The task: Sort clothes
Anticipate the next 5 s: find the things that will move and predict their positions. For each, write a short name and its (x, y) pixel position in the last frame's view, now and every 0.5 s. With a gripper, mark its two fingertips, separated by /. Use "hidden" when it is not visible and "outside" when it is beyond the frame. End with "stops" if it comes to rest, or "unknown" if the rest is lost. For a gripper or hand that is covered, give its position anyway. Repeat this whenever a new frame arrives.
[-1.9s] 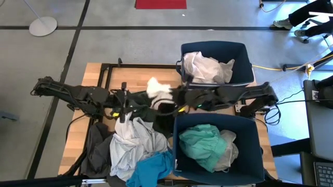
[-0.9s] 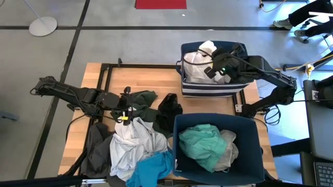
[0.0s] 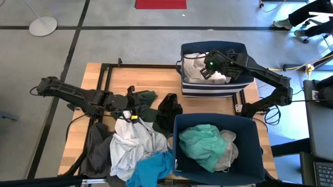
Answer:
robot's left gripper: (148, 101)/(149, 107) (150, 103)/(151, 109) (157, 110)/(158, 116) (164, 116)/(164, 122) (165, 120)/(164, 125) (165, 122)/(165, 122) (165, 120)/(165, 122) (157, 115)/(157, 121) (138, 128)/(137, 135) (132, 142)/(130, 149) (151, 147)/(149, 154)
robot's right gripper: (209, 63)/(216, 59) (202, 75)/(211, 66) (197, 97)/(203, 84) (197, 108)/(202, 93) (194, 110)/(198, 96) stops

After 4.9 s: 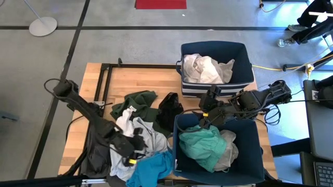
bright blue garment: (150, 169) (150, 169) (150, 169) (150, 169) (150, 162) (147, 146) (149, 138) (151, 129) (153, 125) (153, 122) (159, 117)
robot's left gripper: (148, 148)/(146, 155) (156, 154)/(155, 160) (158, 160)/(156, 164) (156, 160)/(156, 160) (151, 145)/(151, 145) (150, 125)/(150, 125) (153, 114)/(153, 115) (154, 116)/(154, 116) (154, 116)/(154, 116) (147, 109)/(148, 115) (137, 106)/(138, 113)
robot's right gripper: (193, 111)/(197, 97) (191, 113)/(196, 99) (191, 112)/(196, 99) (191, 112)/(196, 98) (188, 113)/(193, 99) (174, 119)/(177, 103) (156, 126)/(158, 110) (153, 120)/(155, 109) (154, 117)/(154, 115) (154, 113)/(155, 112) (161, 104)/(161, 103)

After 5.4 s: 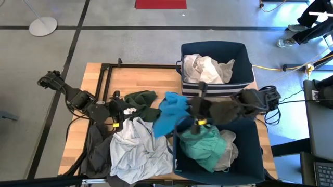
bright blue garment: (171, 113) (194, 129) (200, 143) (201, 149) stops
robot's left gripper: (135, 107)/(136, 114) (135, 107)/(136, 114) (135, 108)/(136, 114) (135, 108)/(136, 114) (136, 109)/(137, 115) (137, 109)/(138, 116) (137, 111)/(138, 118) (136, 136)/(135, 143) (136, 142)/(135, 148) (139, 137)/(138, 142) (141, 143)/(141, 144)
robot's right gripper: (178, 105)/(178, 104) (201, 119)/(201, 118) (207, 138)/(207, 137) (207, 138)/(207, 138) (204, 133)/(206, 129) (202, 136)/(204, 131) (205, 142)/(208, 132) stops

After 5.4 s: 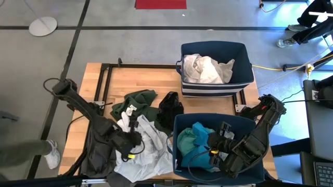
light grey shirt: (143, 149) (146, 145) (148, 141) (148, 140) (147, 139) (147, 139) (147, 139) (146, 138) (144, 135) (144, 124) (146, 109)
robot's left gripper: (142, 142)/(142, 142) (142, 132)/(142, 132) (144, 126)/(144, 126) (144, 126)/(144, 126) (144, 125)/(144, 126) (145, 126)/(145, 127) (145, 127)/(145, 127) (145, 127)/(145, 127) (141, 121)/(141, 129) (127, 114)/(127, 121) (126, 112)/(126, 119)
robot's right gripper: (205, 146)/(208, 135) (198, 143)/(201, 131) (174, 135)/(176, 122) (159, 129)/(159, 116) (150, 130)/(151, 116) (144, 135)/(145, 121) (139, 137)/(139, 126) (138, 131)/(138, 130) (137, 130)/(137, 128) (137, 117)/(138, 115) (142, 100)/(142, 97)

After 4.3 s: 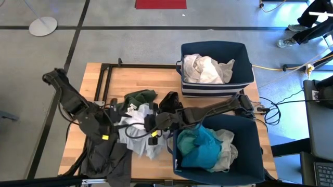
light grey shirt: (143, 130) (145, 115) (152, 103) (167, 96) (181, 89) (191, 105) (201, 121) (211, 137) (202, 144) (199, 147) (199, 147)
robot's left gripper: (132, 118)/(132, 125) (125, 111)/(125, 119) (126, 110)/(126, 117) (121, 88)/(124, 95) (122, 94)/(125, 101) (126, 99)/(128, 105) (127, 100)/(129, 107) stops
robot's right gripper: (137, 124)/(137, 122) (139, 107)/(139, 105) (150, 88)/(151, 86) (164, 74)/(166, 72) (188, 73)/(190, 70) (225, 89)/(227, 86) (234, 113)/(236, 110) (217, 130)/(218, 127) (199, 134)/(200, 132) (198, 138)/(199, 136) (202, 146)/(205, 136)

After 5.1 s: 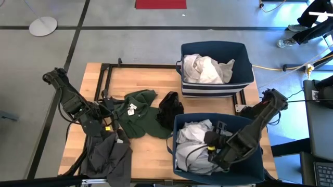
dark green garment: (140, 115) (140, 115) (140, 115) (140, 115) (141, 114) (142, 112) (142, 112) (146, 122) (144, 125) (153, 118) (152, 115)
robot's left gripper: (127, 102)/(130, 109) (127, 102)/(130, 109) (132, 112)/(134, 118) (136, 114)/(138, 120) (137, 111)/(138, 117) (138, 110)/(140, 114) (140, 113)/(140, 113) (145, 122)/(145, 122) (143, 119)/(143, 119) (145, 115)/(145, 116) (145, 112)/(145, 113)
robot's right gripper: (204, 146)/(206, 135) (206, 145)/(209, 134) (199, 140)/(202, 128) (199, 140)/(202, 128) (199, 140)/(202, 128) (198, 140)/(201, 128) (198, 140)/(201, 128) (198, 140)/(201, 128) (194, 144)/(196, 130) (178, 134)/(180, 120) (155, 120)/(157, 108)

